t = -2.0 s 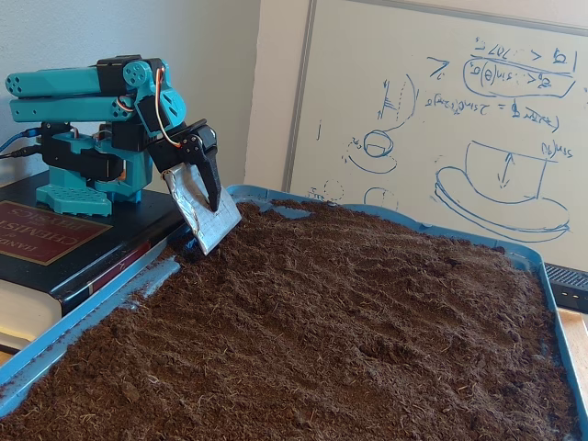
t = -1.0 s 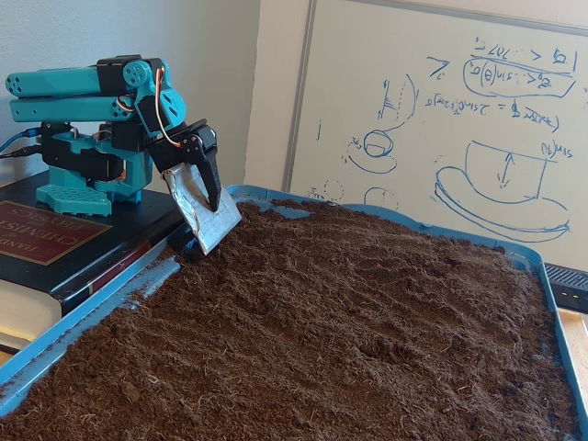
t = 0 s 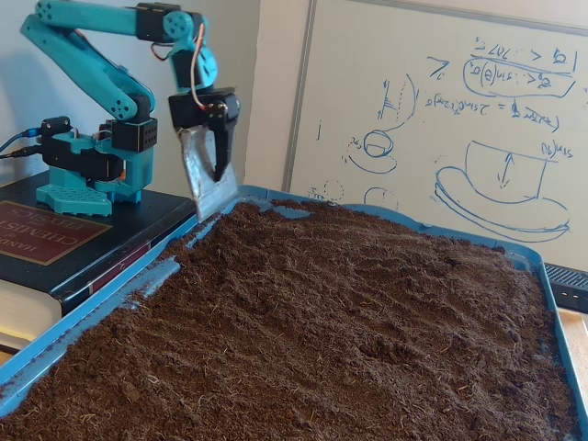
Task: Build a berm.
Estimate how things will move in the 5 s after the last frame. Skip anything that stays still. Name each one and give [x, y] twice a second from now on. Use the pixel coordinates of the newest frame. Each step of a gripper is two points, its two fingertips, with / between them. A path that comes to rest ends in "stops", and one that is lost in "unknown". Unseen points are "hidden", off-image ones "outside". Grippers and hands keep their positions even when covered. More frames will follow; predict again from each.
silver metal scoop: [209, 174] [231, 203] [231, 217] [229, 220] [240, 227] [254, 231] [260, 234] [270, 241] [276, 244] [286, 238] [308, 212]
black robot gripper: [217, 182]/[206, 182] [238, 210]/[227, 209] [237, 226]/[226, 222] [234, 232]/[223, 227] [246, 241]/[235, 235] [258, 245]/[248, 241] [270, 246]/[257, 244] [283, 250]/[268, 249] [289, 251]/[274, 251] [299, 246]/[284, 247] [319, 223]/[306, 223]

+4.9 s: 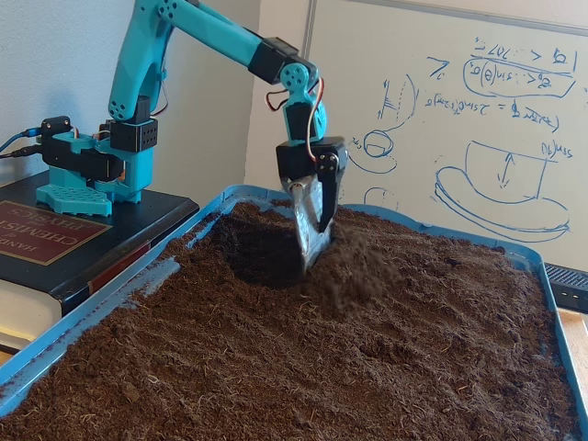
silver metal scoop: [311, 221] [297, 175] [261, 183] [240, 196] [229, 213] [244, 225] [261, 227] [283, 224] [300, 212] [303, 192] [275, 172]
black robot gripper: [322, 232]/[310, 232] [305, 184]/[293, 184] [266, 192]/[255, 189] [245, 204]/[234, 201] [236, 220]/[225, 219] [253, 236]/[241, 233] [273, 237]/[260, 236] [297, 233]/[282, 233] [315, 220]/[300, 220] [314, 197]/[302, 199] [285, 177]/[274, 178]

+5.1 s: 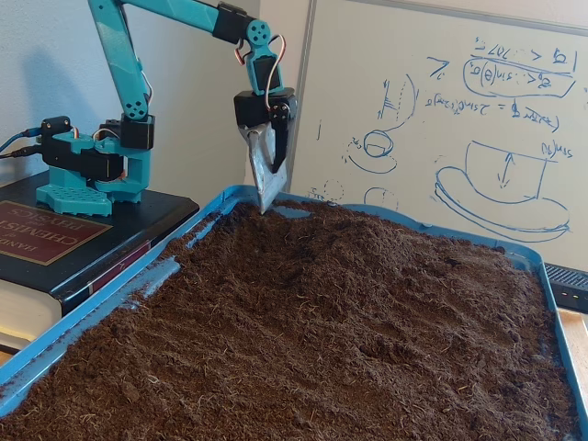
silver metal scoop: [266, 168] [264, 188] [272, 206] [277, 208] [281, 213] [289, 218] [304, 213] [289, 202] [249, 192] [210, 181] [188, 231]
black robot gripper: [275, 174]/[264, 175] [272, 195]/[261, 195] [279, 211]/[268, 211] [285, 215]/[274, 215] [289, 219]/[278, 219] [297, 227]/[286, 226] [314, 220]/[303, 221] [298, 209]/[287, 210] [258, 202]/[247, 201] [218, 194]/[207, 192] [192, 239]/[183, 233]

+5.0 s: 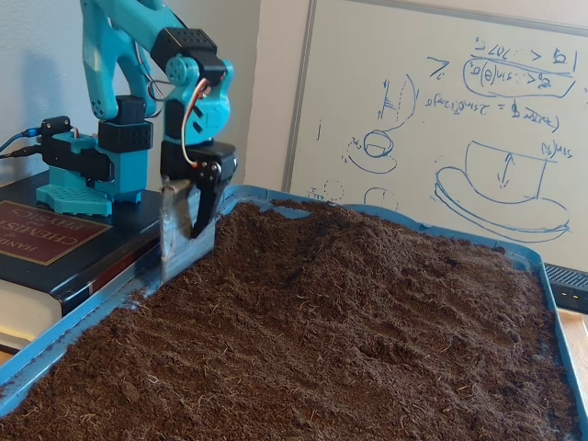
silver metal scoop: [188, 231] [197, 253] [203, 262] [207, 263] [217, 266] [229, 268] [242, 270] [244, 270] [246, 270] [247, 270] [288, 256]
black robot gripper: [192, 239]/[183, 233] [202, 266]/[192, 260] [211, 280]/[199, 273] [218, 281]/[204, 274] [231, 282]/[216, 276] [247, 283]/[230, 279] [263, 284]/[243, 282] [265, 284]/[246, 282] [268, 284]/[249, 282] [269, 284]/[250, 282] [308, 272]/[290, 270]

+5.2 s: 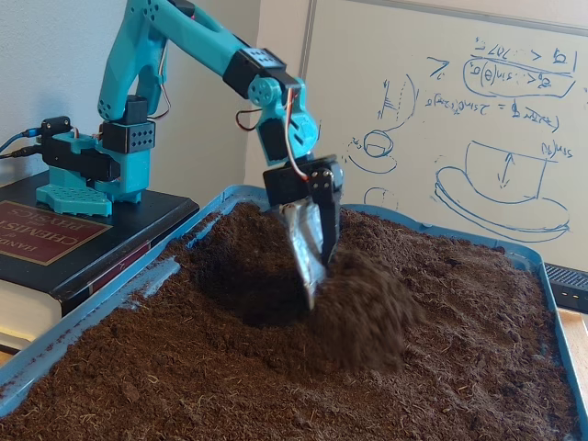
silver metal scoop: [307, 250] [350, 213] [394, 176] [420, 243] [389, 312] [399, 315] [406, 313] [379, 304] [371, 271] [403, 224] [425, 227]
black robot gripper: [325, 266]/[309, 265] [370, 226]/[354, 227] [415, 186]/[400, 190] [437, 248]/[423, 251] [404, 317]/[390, 318] [414, 320]/[400, 321] [422, 318]/[407, 320] [393, 309]/[380, 310] [384, 277]/[371, 278] [417, 227]/[404, 230] [440, 229]/[427, 233]

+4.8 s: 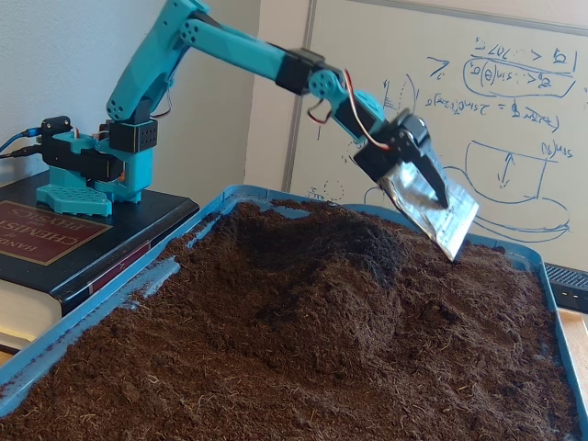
silver metal scoop: [431, 208] [415, 256] [395, 274] [377, 261] [363, 236] [381, 215] [398, 231] [401, 238] [392, 238] [378, 226] [397, 181]
black robot gripper: [447, 209]/[434, 213] [429, 259]/[417, 262] [408, 277]/[395, 280] [388, 264]/[376, 267] [374, 241]/[362, 243] [392, 219]/[380, 221] [409, 233]/[397, 236] [412, 242]/[401, 244] [403, 246]/[392, 247] [390, 233]/[378, 234] [411, 187]/[398, 190]

